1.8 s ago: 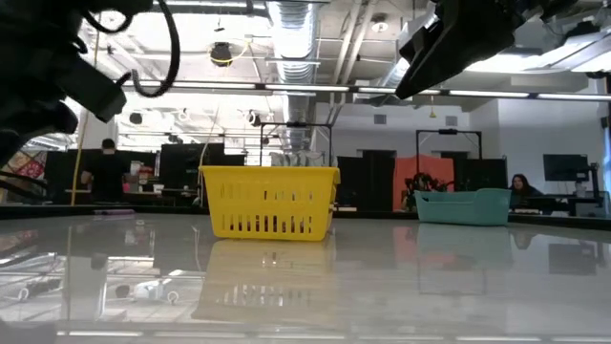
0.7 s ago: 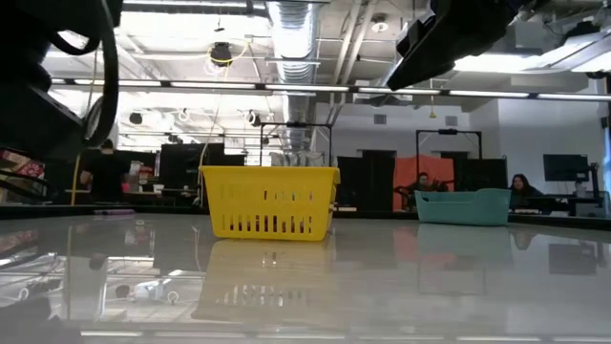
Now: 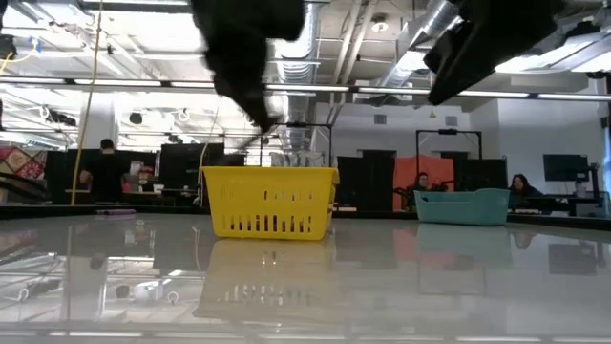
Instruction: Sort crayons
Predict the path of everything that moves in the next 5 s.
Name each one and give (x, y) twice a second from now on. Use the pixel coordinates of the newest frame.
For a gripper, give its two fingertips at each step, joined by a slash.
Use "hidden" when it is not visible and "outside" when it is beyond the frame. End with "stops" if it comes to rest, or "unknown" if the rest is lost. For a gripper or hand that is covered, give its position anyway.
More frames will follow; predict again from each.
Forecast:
left gripper: (263, 132)/(268, 128) (269, 130)/(280, 125) (276, 128)/(293, 122) (195, 137)/(208, 139) (139, 179)/(158, 178) (133, 195)/(151, 196) (136, 197)/(153, 197) (134, 202)/(150, 202) (132, 206)/(146, 206) (140, 205)/(156, 205) (141, 193)/(164, 199)
right gripper: (428, 99)/(434, 105) (446, 102)/(453, 108) (463, 105)/(471, 110) (456, 104)/(464, 110) (449, 103)/(455, 109) (437, 104)/(444, 110) (443, 105)/(451, 109) (452, 108)/(467, 108) (461, 111)/(482, 107) (469, 121)/(494, 116) (484, 120)/(514, 112)

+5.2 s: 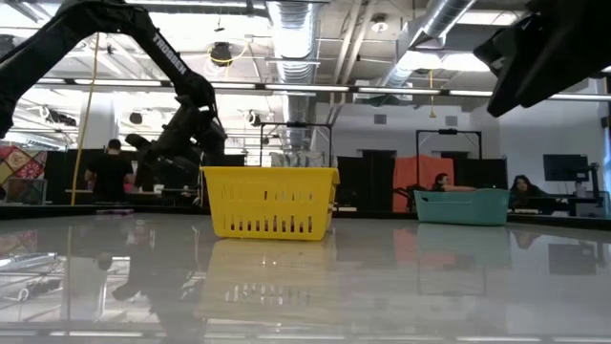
left gripper: (137, 187)/(164, 196) (136, 185)/(166, 196) (153, 192)/(178, 199) (164, 194)/(184, 199) (159, 191)/(178, 197) (142, 192)/(165, 197) (121, 193)/(138, 194) (99, 197)/(116, 196) (98, 212)/(117, 210) (118, 214)/(124, 209) (119, 212)/(125, 208)
right gripper: (492, 115)/(525, 106) (504, 113)/(541, 103) (501, 111)/(538, 101) (470, 118)/(494, 112) (457, 124)/(477, 120) (455, 122)/(476, 119) (458, 116)/(478, 112) (456, 111)/(474, 108) (440, 99)/(447, 105) (443, 103)/(452, 108) (456, 122)/(480, 122)

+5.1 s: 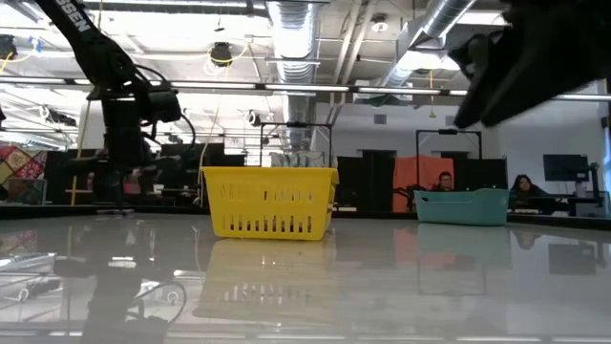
grayish purple crayon: (122, 212) (122, 212) (122, 212) (122, 212) (122, 212) (122, 212) (122, 212) (126, 212) (131, 211) (155, 199) (189, 179)
left gripper: (119, 212)/(125, 208) (121, 201)/(143, 195) (100, 207)/(122, 207) (95, 210)/(116, 211) (94, 211)/(116, 212) (94, 212)/(116, 213) (107, 213)/(130, 212) (118, 213)/(136, 212) (126, 214)/(136, 212) (150, 202)/(157, 200) (184, 181)/(192, 179)
right gripper: (458, 126)/(486, 125) (459, 165)/(491, 167) (438, 149)/(467, 148) (429, 136)/(450, 137) (422, 125)/(437, 129) (416, 115)/(423, 122) (390, 105)/(396, 113) (385, 100)/(391, 108) (394, 97)/(400, 105) (407, 104)/(421, 109) (424, 118)/(448, 118)

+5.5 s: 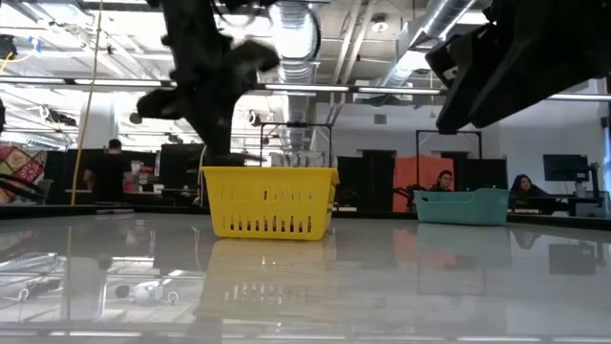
grayish purple crayon: (224, 159) (259, 134) (285, 135) (275, 192) hidden hidden hidden hidden hidden hidden hidden
left gripper: (219, 161)/(226, 159) (246, 139)/(256, 134) (270, 139)/(283, 133) (275, 137)/(292, 124) (267, 130)/(280, 124) (260, 140)/(270, 140) (224, 168)/(235, 165) (212, 182)/(223, 180) (170, 187)/(182, 187) (112, 186)/(124, 191) (109, 195)/(124, 199)
right gripper: (441, 131)/(476, 127) (436, 113)/(462, 113) (428, 82)/(434, 89) (419, 46)/(425, 54) (401, 53)/(407, 61) (346, 68)/(350, 75) (327, 90)/(329, 103) (332, 104)/(336, 113) (341, 107)/(346, 114) (341, 99)/(346, 106) (344, 95)/(349, 102)

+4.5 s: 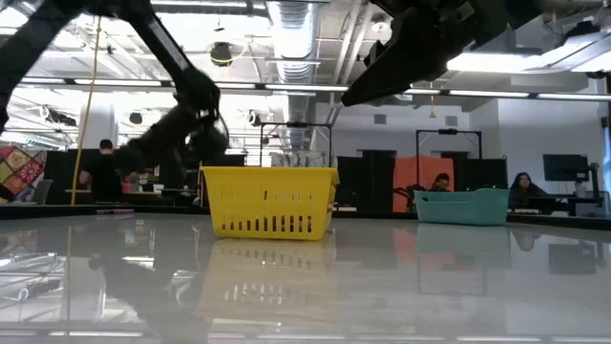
left gripper: (112, 186)/(124, 191) (109, 195)/(124, 199) (108, 202)/(124, 205) (109, 206)/(123, 207) (127, 203)/(138, 206) (122, 204)/(135, 207) (116, 207)/(130, 208) (125, 209)/(139, 209) (145, 206)/(162, 207) (157, 203)/(174, 205) (140, 199)/(157, 203)
right gripper: (341, 99)/(346, 106) (344, 95)/(349, 102) (345, 89)/(350, 96) (343, 81)/(347, 89) (342, 79)/(347, 87) (342, 82)/(347, 90) (343, 81)/(347, 89) (343, 77)/(348, 84) (344, 77)/(348, 85) (347, 81)/(352, 89) (347, 88)/(352, 94)

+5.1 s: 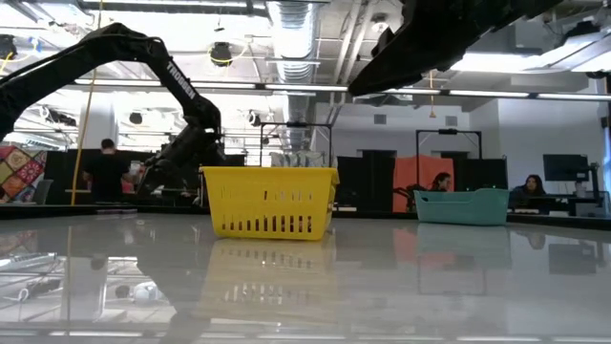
pink crayon: (122, 211) (122, 211) (122, 211) (122, 211) (120, 211) (133, 209) (150, 206) (151, 209) stops
left gripper: (136, 198)/(154, 203) (131, 201)/(147, 205) (126, 205)/(141, 207) (122, 208)/(134, 208) (120, 208)/(129, 209) (135, 207)/(144, 208) (155, 204)/(163, 205) (159, 205)/(169, 206) (163, 205)/(175, 206) (160, 201)/(175, 204) (154, 197)/(171, 201)
right gripper: (347, 89)/(352, 96) (347, 85)/(352, 92) (347, 81)/(352, 88) (347, 77)/(352, 85) (347, 77)/(352, 84) (350, 77)/(355, 85) (354, 77)/(359, 85) (354, 77)/(359, 85) (355, 78)/(360, 86) (351, 75)/(356, 83) (341, 66)/(346, 74)

